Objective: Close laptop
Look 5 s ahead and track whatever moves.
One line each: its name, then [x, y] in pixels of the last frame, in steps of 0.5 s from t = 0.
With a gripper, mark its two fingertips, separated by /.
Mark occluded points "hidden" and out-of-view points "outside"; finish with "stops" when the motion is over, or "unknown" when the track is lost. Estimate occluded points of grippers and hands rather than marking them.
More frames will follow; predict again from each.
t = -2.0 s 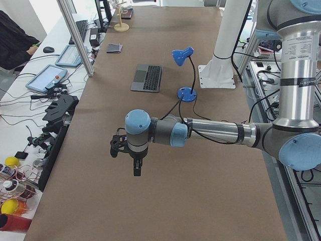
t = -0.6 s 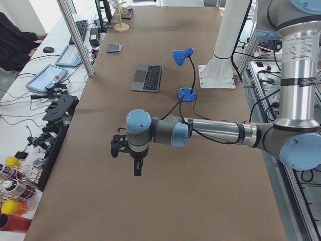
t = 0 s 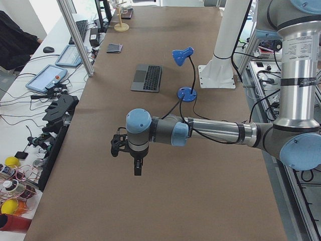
robot's left gripper: [139, 172]/[140, 154] [138, 170]/[139, 152] [125, 151]/[128, 135] [123, 127]/[125, 113] [139, 105]/[139, 93] [151, 94]/[151, 91] [160, 87]/[160, 87] [168, 80]/[168, 80] [171, 75]/[171, 75] [172, 73]/[172, 73] [171, 70]/[171, 70]
robot's right gripper: [155, 2]/outside [155, 2]/outside [152, 4]/[152, 0] [146, 12]/[146, 9] [152, 24]/[153, 20] [167, 34]/[167, 34] [177, 41]/[177, 41] [183, 45]/[183, 45] [182, 50]/[182, 50] [174, 52]/[174, 52] [169, 55]/[169, 55]

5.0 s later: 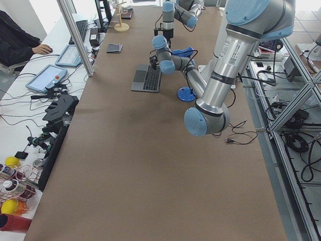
robot's left gripper: [171, 70]/[171, 70] [166, 68]/[166, 68] [160, 66]/[160, 66] [154, 65]/[154, 65] [148, 69]/[148, 69] [144, 72]/[144, 72] [140, 77]/[140, 77] [140, 80]/[140, 80] [140, 81]/[140, 81] [141, 83]/[141, 83] [139, 80]/[139, 80]
robot's right gripper: [169, 55]/[169, 55] [165, 53]/[165, 53] [160, 54]/[160, 54] [154, 56]/[154, 56] [148, 59]/[148, 59] [144, 62]/[144, 62] [143, 64]/[143, 64] [141, 68]/[141, 68] [140, 69]/[140, 69] [139, 67]/[139, 67] [135, 61]/[135, 61]

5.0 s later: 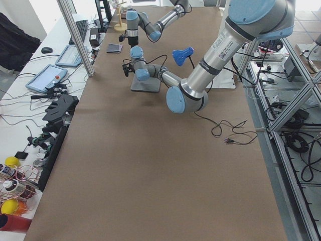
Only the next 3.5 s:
robot's left gripper: [139, 80]/[139, 80] [136, 75]/[135, 69] [122, 93]/[121, 81] [126, 115]/[128, 102] [140, 144]/[143, 129] [147, 174]/[149, 156] [146, 179]/[147, 160] [146, 178]/[148, 160]
robot's right gripper: [135, 61]/[135, 61] [131, 48]/[131, 48] [132, 34]/[133, 31] [144, 20]/[143, 15] [158, 8]/[158, 4] [161, 4]/[161, 0] stops

